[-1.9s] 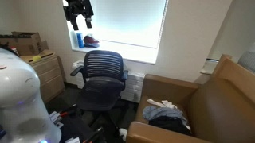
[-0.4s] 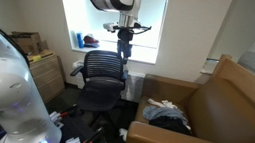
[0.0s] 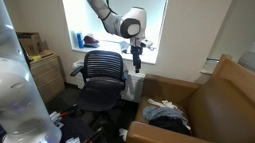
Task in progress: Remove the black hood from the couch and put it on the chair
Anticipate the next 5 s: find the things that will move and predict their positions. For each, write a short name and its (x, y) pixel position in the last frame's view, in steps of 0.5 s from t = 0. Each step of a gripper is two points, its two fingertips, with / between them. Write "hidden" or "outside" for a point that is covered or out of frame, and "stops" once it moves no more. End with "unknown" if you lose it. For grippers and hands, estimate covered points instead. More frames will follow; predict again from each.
gripper: (138, 72)/(135, 65) (149, 78)/(147, 72) (151, 87)/(151, 82) (148, 100)/(150, 97) (149, 101)/(149, 99) (151, 105)/(150, 105) (153, 106)/(151, 106) (149, 112)/(151, 110) (154, 104)/(158, 101) (156, 104)/(161, 99) (155, 110)/(161, 106)

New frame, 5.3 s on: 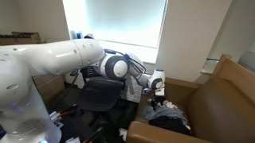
black hoodie: (169, 126) (169, 126) (169, 126) (169, 126) (169, 126) (169, 126) (169, 126) (168, 125) (167, 124) (165, 118) (166, 106)
gray garment: (165, 114) (165, 114) (165, 114) (165, 114) (165, 114) (165, 114) (165, 114) (165, 114) (165, 114) (165, 111) (168, 105)
gripper: (155, 110)/(161, 105) (150, 111)/(157, 108) (150, 112)/(157, 108) (150, 115)/(158, 111) (151, 112)/(159, 107) (152, 114)/(160, 110) (155, 118)/(165, 115) (158, 129)/(168, 130) (161, 126)/(164, 126) (161, 108)/(162, 108) (166, 84)/(166, 84)

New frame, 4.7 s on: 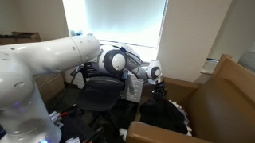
black hoodie: (163, 115) (167, 102) (168, 92) (159, 86) (152, 84) (144, 85) (140, 87) (136, 78) (112, 64) (94, 55) (98, 59)
gray garment: (166, 109) (170, 103) (173, 102) (176, 110) (176, 111) (175, 111) stops
gripper: (161, 100)/(162, 100) (169, 77)/(170, 77) (171, 62)/(171, 62) (162, 55)/(163, 54) (152, 49)/(152, 48) (143, 51)/(143, 50) (143, 51)/(143, 50) (132, 35)/(132, 34) (104, 14)/(104, 13) (93, 5)/(92, 4) (91, 7)/(90, 6)

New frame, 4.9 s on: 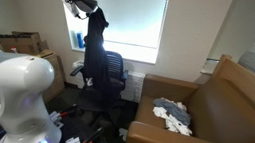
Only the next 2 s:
black hoodie: (98, 59) (102, 60) (106, 72) (105, 79) (104, 84)
gripper: (91, 9)/(90, 8) (97, 9)/(96, 8) (104, 29)/(103, 28) (99, 60)/(99, 60) (99, 63)/(99, 62)

